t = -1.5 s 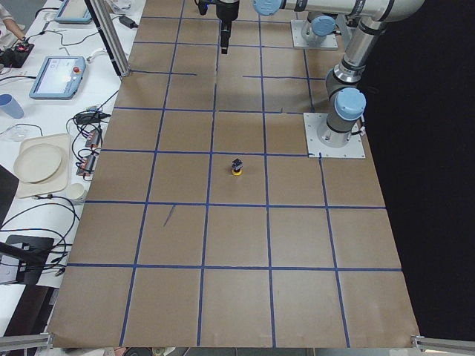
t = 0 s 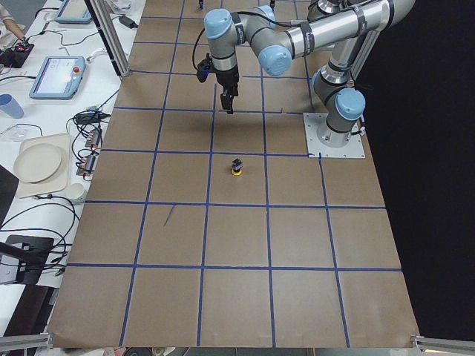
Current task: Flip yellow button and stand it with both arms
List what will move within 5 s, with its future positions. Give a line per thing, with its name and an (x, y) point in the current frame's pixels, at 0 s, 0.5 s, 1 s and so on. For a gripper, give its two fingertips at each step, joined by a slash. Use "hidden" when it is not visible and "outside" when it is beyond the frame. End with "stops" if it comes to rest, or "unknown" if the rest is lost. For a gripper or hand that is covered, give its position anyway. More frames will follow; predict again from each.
yellow button with black body: (237, 167) (237, 167) (237, 167) (237, 167) (237, 167) (237, 167) (231, 157) (223, 139) (211, 81) (206, 30) hidden
robot's left gripper: (231, 112)/(236, 96) (220, 144)/(231, 128) (221, 158)/(236, 144) (228, 166)/(244, 154) (228, 169)/(244, 157) (229, 169)/(244, 158) (233, 166)/(240, 161) (221, 140)/(228, 134) (206, 82)/(212, 75) (206, 30)/(211, 20) outside

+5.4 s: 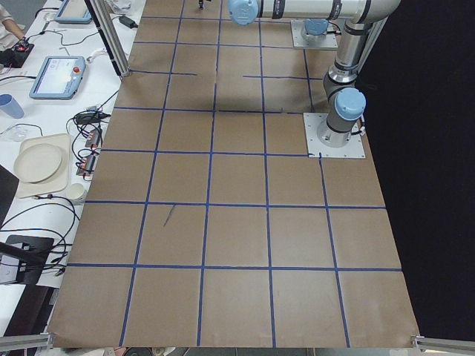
robot's left gripper: outside outside outside outside outside outside outside outside outside outside (209, 33)/(208, 13)

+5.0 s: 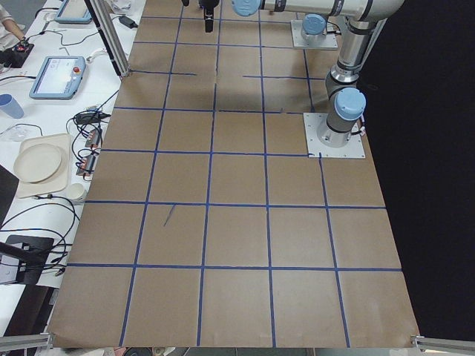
robot's left gripper: (209, 32)/(208, 11) (210, 54)/(212, 38) (213, 60)/(217, 45) stops

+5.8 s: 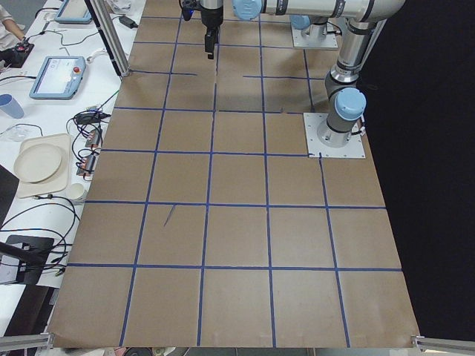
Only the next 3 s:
robot's left gripper: (211, 59)/(215, 45) (211, 59)/(215, 45) (211, 59)/(215, 45) (211, 59)/(215, 45) (210, 58)/(214, 44) (217, 56)/(220, 41) (220, 55)/(223, 39)

